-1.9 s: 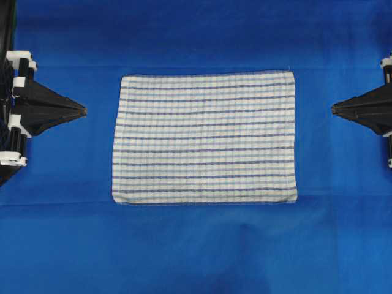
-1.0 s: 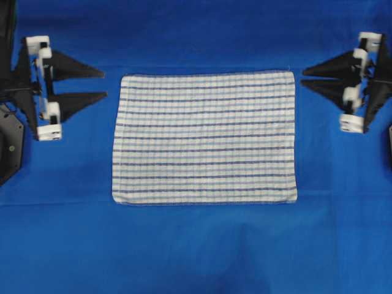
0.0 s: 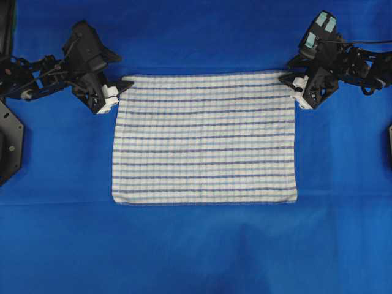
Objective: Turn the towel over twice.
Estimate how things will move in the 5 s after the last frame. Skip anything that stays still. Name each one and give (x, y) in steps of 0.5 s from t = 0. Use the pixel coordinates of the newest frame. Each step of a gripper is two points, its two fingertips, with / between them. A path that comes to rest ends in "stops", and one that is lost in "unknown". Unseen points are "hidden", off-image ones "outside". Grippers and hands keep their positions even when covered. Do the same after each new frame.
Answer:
white towel with blue stripes: (205, 138) (206, 129) (205, 101) (200, 43) (198, 24) (202, 59) (205, 95) (206, 121) (205, 130) (206, 136) (206, 137)
robot's left gripper: (126, 49)/(140, 77) (132, 65)/(133, 68) (125, 23)/(127, 27) outside outside (96, 31)/(98, 35) (118, 113)/(118, 117) (125, 167)/(124, 172) (127, 182)/(126, 186) (131, 178)/(128, 190) (127, 136)/(120, 173)
robot's right gripper: (278, 85)/(293, 60) (283, 77)/(289, 67) (286, 43)/(293, 34) outside outside (313, 63)/(318, 49) (303, 144)/(306, 130) (291, 189)/(293, 176) (289, 198)/(291, 186) (283, 207)/(287, 177) (273, 171)/(275, 132)

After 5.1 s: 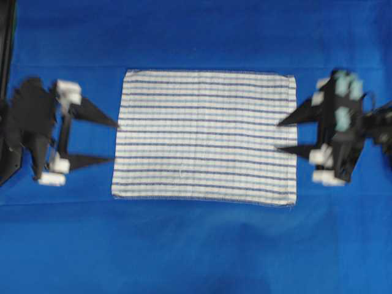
white towel with blue stripes: (206, 137) (206, 137) (206, 137) (206, 137) (206, 137) (206, 135) (207, 127) (208, 103) (211, 52) (211, 14) (208, 28)
robot's left gripper: (121, 122)/(116, 159) (81, 80)/(82, 120) (78, 70)/(81, 109) (106, 54)/(115, 87) (131, 55)/(141, 83) (139, 54)/(149, 78) (138, 66)/(139, 69) (141, 33)/(142, 36) outside outside (119, 3)/(120, 7)
robot's right gripper: (276, 158)/(279, 119) (311, 109)/(319, 67) (312, 103)/(320, 63) (292, 84)/(307, 52) (283, 87)/(298, 61) (281, 91)/(296, 66) (284, 83)/(290, 73) (291, 43)/(298, 33) outside outside (322, 9)/outside

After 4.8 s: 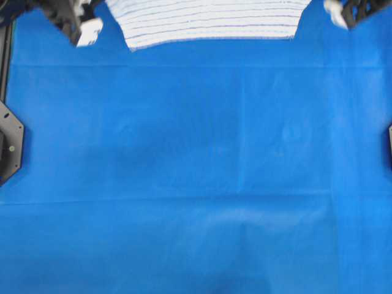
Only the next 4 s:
white towel with blue stripes: (208, 5) (208, 65) (207, 104) (205, 120) (204, 128) stops
robot's left gripper: outside (123, 70)/(124, 74) (132, 151)/(131, 155) (135, 181)/(134, 184) (135, 181)/(134, 185) (141, 163)/(132, 199) (125, 100)/(123, 141) (101, 71)/(103, 115) (88, 63)/(90, 108)
robot's right gripper: outside (312, 79)/(320, 66) (298, 156)/(304, 144) (292, 183)/(297, 172) (289, 189)/(296, 173) (281, 180)/(294, 146) (288, 132)/(299, 91) (300, 103)/(313, 59) (314, 91)/(329, 47)

